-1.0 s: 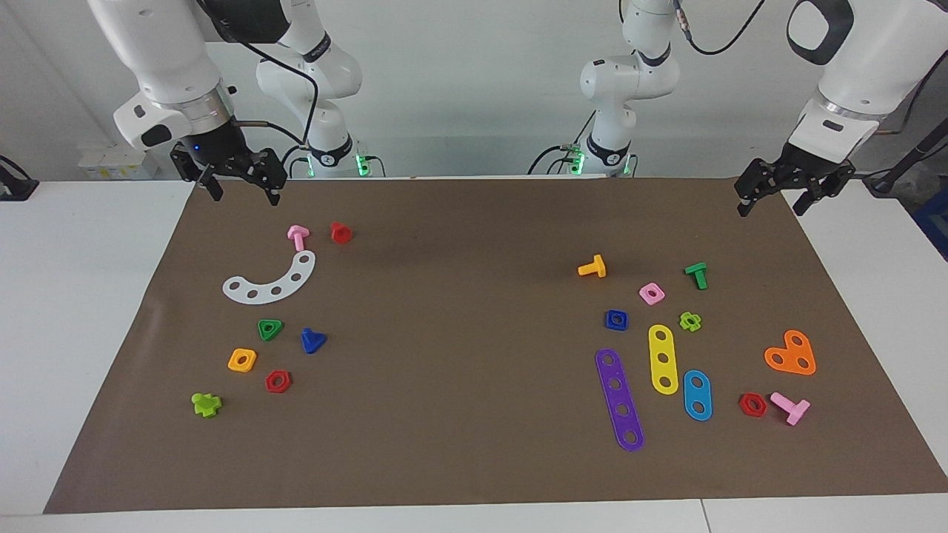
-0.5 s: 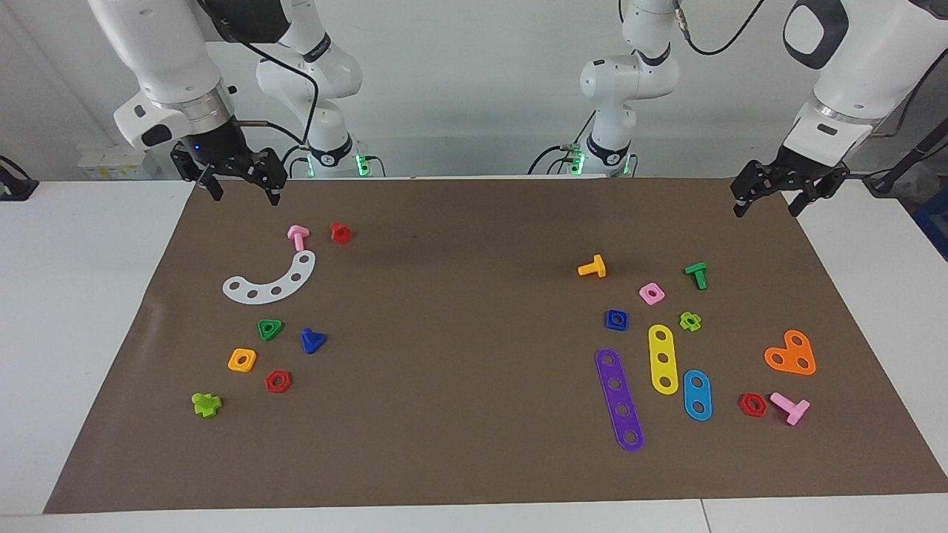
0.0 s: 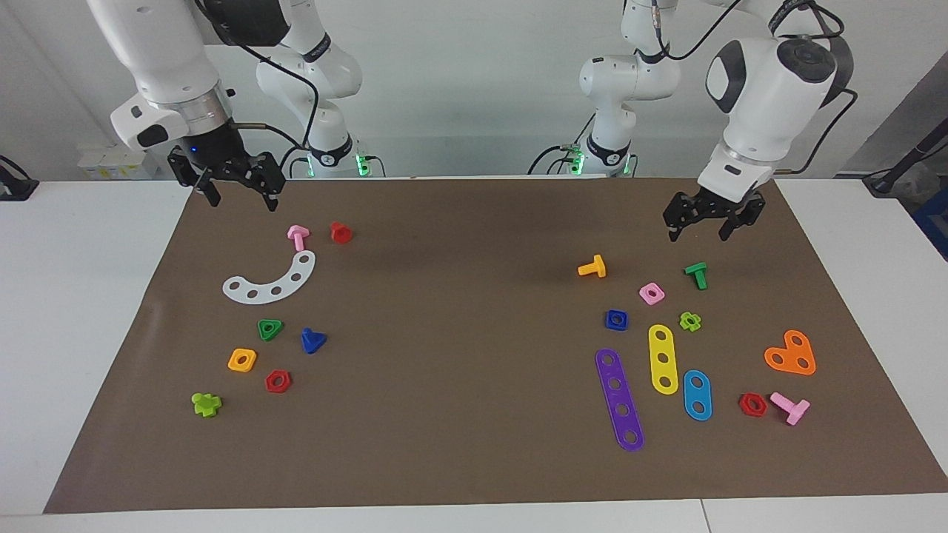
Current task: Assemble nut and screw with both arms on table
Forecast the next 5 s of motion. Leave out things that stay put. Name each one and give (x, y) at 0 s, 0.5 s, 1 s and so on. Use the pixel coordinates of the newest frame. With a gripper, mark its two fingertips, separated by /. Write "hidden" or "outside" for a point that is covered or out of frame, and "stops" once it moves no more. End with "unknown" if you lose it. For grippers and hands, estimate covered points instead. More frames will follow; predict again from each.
blue triangle-head screw: (313, 341) (313, 341) (313, 341) (313, 341) (312, 341) (312, 340) (321, 339) (370, 326) (433, 309) (460, 300) (470, 297)
blue square nut: (616, 320) (616, 320) (616, 320) (616, 319) (616, 316) (619, 309) (587, 303) (565, 298) (555, 294) (545, 290) (536, 291)
robot's left gripper: (677, 237)/(723, 236) (629, 285)/(670, 284) (601, 305)/(639, 310) (598, 318)/(632, 325) (607, 316)/(627, 320) (609, 307)/(630, 309) (570, 299)/(591, 299) (552, 297)/(573, 297) (550, 296)/(571, 295) (533, 291)/(554, 290) (525, 292)/(545, 291)
robot's right gripper: (218, 202)/(272, 206) (232, 251)/(283, 255) (251, 312)/(297, 315) (273, 332)/(311, 334) (295, 338)/(328, 338) (299, 340)/(322, 340) (307, 341)/(315, 341) (360, 328)/(369, 328) (446, 298)/(454, 298) (464, 293)/(472, 293) (452, 295)/(475, 298)

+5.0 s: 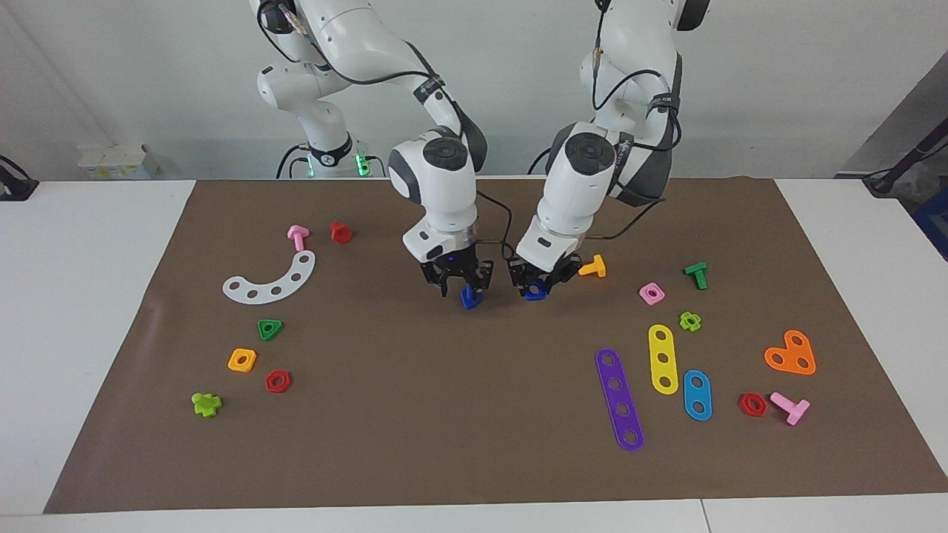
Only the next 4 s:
blue square nut: (535, 292) (493, 286) (472, 287) stops
robot's left gripper: (523, 293)/(544, 291) (478, 291)/(498, 289) (461, 289)/(480, 286) (460, 292)/(480, 290) (462, 294)/(481, 292) (462, 298)/(484, 294) (469, 300)/(508, 293) (600, 256)/(645, 250) (726, 225)/(772, 222)
robot's right gripper: (447, 295)/(474, 298) (354, 283)/(398, 290) (260, 258)/(309, 264) (232, 222)/(285, 228) (229, 216)/(282, 222) (233, 216)/(287, 221) (234, 214)/(289, 216) stops

